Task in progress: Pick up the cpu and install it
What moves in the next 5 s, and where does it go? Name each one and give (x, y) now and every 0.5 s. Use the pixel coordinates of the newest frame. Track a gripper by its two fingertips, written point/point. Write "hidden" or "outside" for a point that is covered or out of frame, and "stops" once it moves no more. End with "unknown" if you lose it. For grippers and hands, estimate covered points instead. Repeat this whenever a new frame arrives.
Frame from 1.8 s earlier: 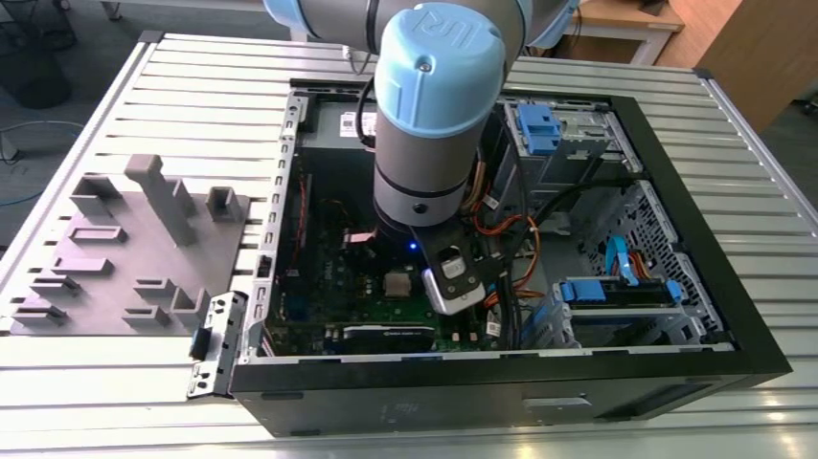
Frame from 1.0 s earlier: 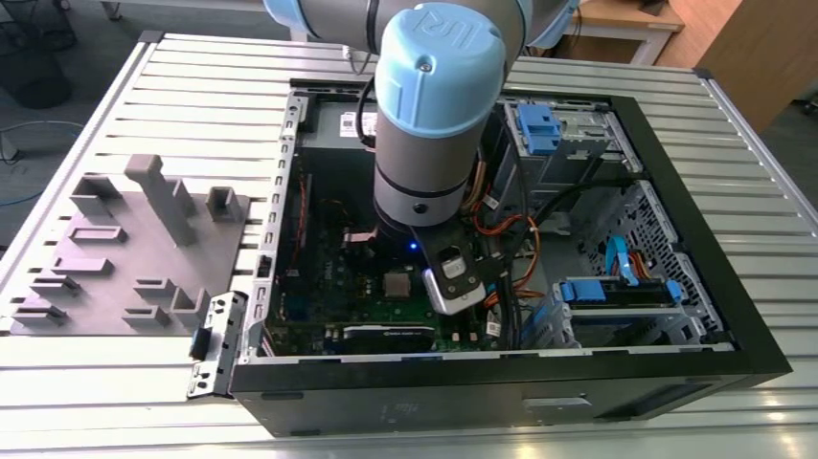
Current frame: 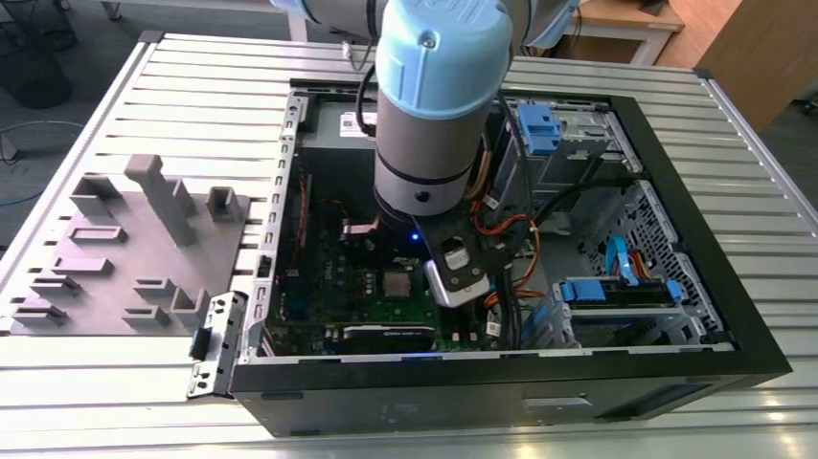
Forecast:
gripper: (430, 287)/(388, 285) (430, 285)/(388, 283) (430, 285)/(388, 282) (430, 285)/(388, 282) (426, 285)/(393, 283) (416, 285)/(402, 284) (410, 284)/(409, 284) (409, 284)/(409, 284) (406, 286)/(405, 286) stops

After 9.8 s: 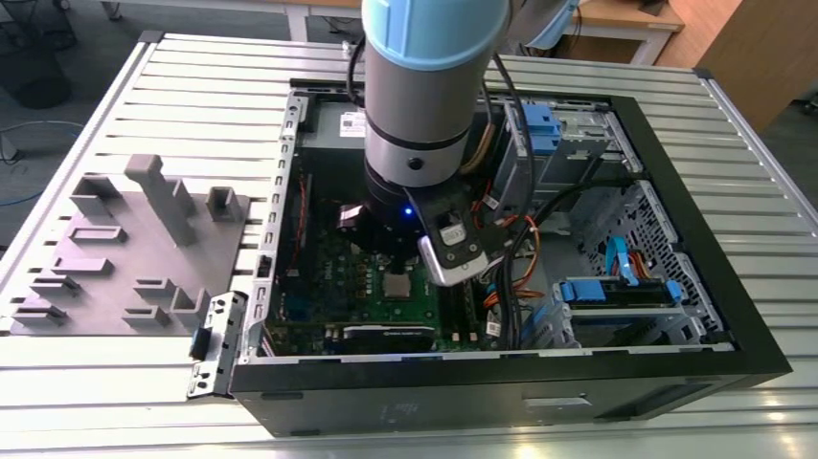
gripper: (404, 272)/(403, 272) (404, 269)/(404, 269) (404, 266)/(404, 266) (405, 266)/(404, 266) (405, 266)/(405, 266) (405, 265)/(405, 265) (406, 265)/(406, 265) (411, 266)/(411, 266) (417, 266)/(416, 266) (424, 266)/(423, 266) (430, 266)/(430, 266)

